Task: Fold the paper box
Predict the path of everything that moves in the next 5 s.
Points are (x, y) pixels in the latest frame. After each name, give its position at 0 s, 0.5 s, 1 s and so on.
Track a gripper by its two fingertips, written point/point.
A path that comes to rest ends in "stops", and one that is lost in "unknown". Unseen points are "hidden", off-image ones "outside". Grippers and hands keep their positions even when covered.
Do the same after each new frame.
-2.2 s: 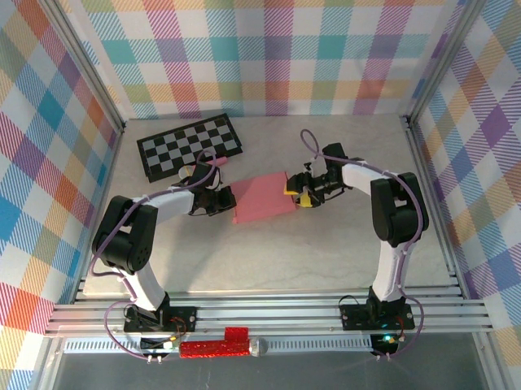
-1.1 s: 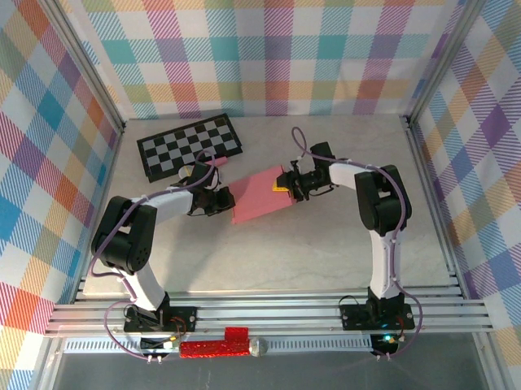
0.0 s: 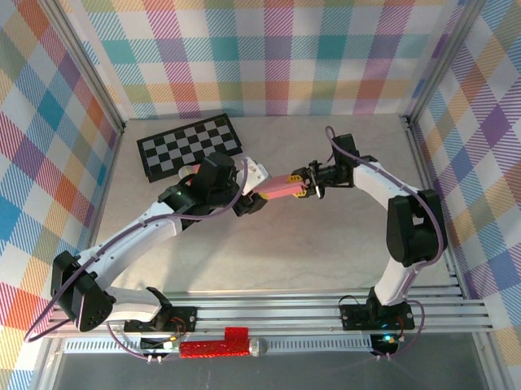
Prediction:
pink paper box: (271, 188) (273, 202) (277, 207) (280, 215) (281, 216) (282, 218) (285, 217) stops
robot's left gripper: (257, 184)/(266, 197) (262, 194)/(267, 212) (264, 201)/(267, 219) (266, 208)/(269, 223) (269, 206)/(272, 225) (270, 209)/(271, 225) (273, 207)/(275, 218) stops
robot's right gripper: (287, 183)/(290, 190) (289, 192)/(292, 200) (290, 199)/(292, 207) (292, 212)/(296, 223) (292, 206)/(295, 215) (297, 214)/(300, 224) (302, 197)/(306, 215) (322, 179)/(328, 197) (311, 200)/(319, 214) (311, 205)/(319, 216) (318, 189)/(330, 197)

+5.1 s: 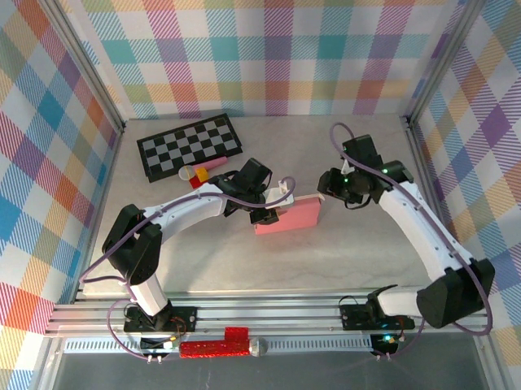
robot's left gripper: (274, 207)/(276, 217) (274, 207)/(276, 216) (274, 207)/(276, 216) (274, 207)/(276, 216) (274, 207)/(276, 216) (274, 207)/(276, 216) (275, 208)/(277, 217) (272, 203)/(277, 217) (260, 187)/(271, 198) (243, 199)/(250, 202) (250, 207)/(254, 208)
robot's right gripper: (322, 188)/(334, 192) (320, 203)/(330, 200) (318, 197)/(326, 195) (319, 197)/(324, 195) (319, 197)/(324, 195) (321, 196)/(321, 196) (322, 199)/(322, 199) stops

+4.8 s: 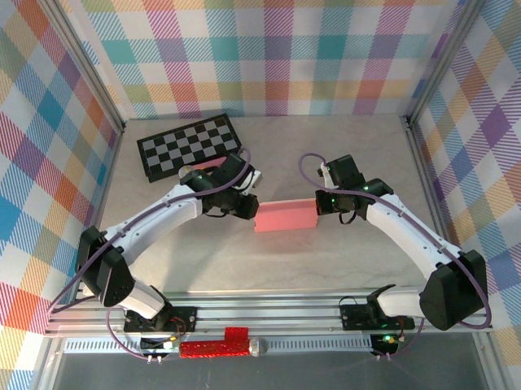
robot's right gripper: (320, 202)/(320, 202) (320, 202)/(320, 202) (320, 202)/(320, 202) (320, 202)/(320, 202) (320, 205)/(320, 205) (314, 199)/(332, 206) (320, 203)/(326, 223) (319, 202)/(322, 217) stops

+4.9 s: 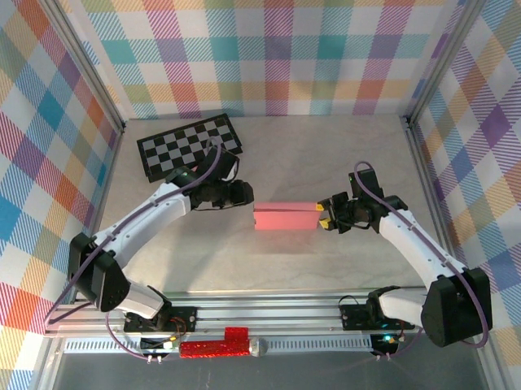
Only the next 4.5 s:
pink paper box: (287, 216) (287, 216) (287, 216) (286, 223) (286, 240) stops
robot's left gripper: (240, 201)/(250, 199) (249, 207)/(256, 205) (252, 210)/(256, 208) (250, 225)/(254, 225) (248, 238)/(254, 237) (183, 199)/(212, 191) (159, 190)/(188, 183) (160, 185)/(188, 180) (161, 177)/(190, 174) (163, 194)/(191, 191)
robot's right gripper: (317, 210)/(320, 220) (317, 210)/(320, 220) (317, 209)/(320, 219) (321, 225)/(326, 233) (323, 230)/(332, 240) (352, 201)/(380, 216) (346, 204)/(375, 207) (349, 190)/(376, 191) stops

